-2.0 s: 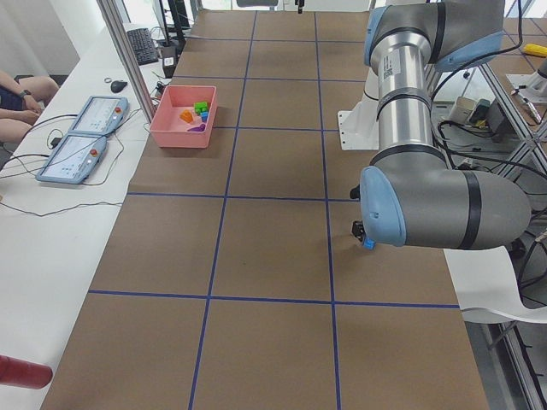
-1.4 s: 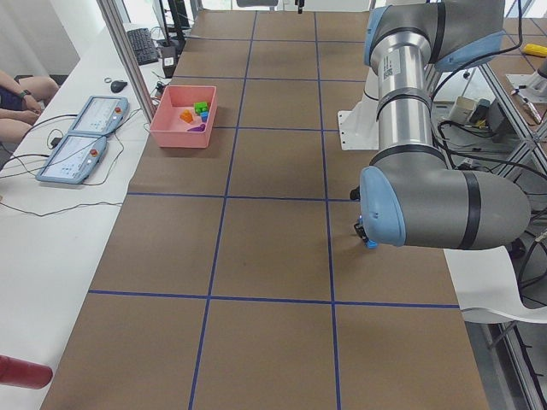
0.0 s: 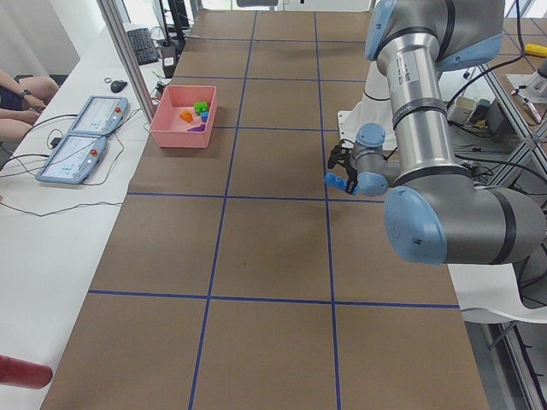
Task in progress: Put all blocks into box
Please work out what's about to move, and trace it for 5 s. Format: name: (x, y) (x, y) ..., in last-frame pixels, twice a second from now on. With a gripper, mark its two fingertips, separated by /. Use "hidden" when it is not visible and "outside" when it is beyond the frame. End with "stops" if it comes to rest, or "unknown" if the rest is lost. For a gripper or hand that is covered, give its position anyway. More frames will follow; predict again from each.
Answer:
long blue block: (340, 184) (318, 170) (296, 157) (262, 134) (222, 106) (196, 93) (187, 98) (189, 107) (195, 118) stops
robot's left gripper: (348, 194)/(351, 187) (327, 181)/(329, 173) (295, 157)/(296, 150) (261, 132)/(262, 126) (226, 110)/(226, 105) (203, 97)/(203, 92) (195, 104)/(194, 99) (197, 104)/(195, 93) (202, 100)/(201, 85) (215, 127)/(220, 112) (220, 177)/(231, 160)
robot's right gripper: (303, 3)/outside (302, 3)/outside (292, 2)/outside stops

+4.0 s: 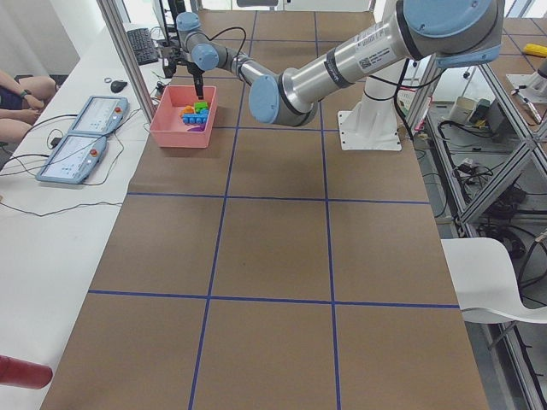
robot's left gripper: (202, 100)/(201, 85) (215, 129)/(221, 113) (220, 179)/(231, 161) (221, 235)/(233, 212) (236, 282)/(245, 253) stops

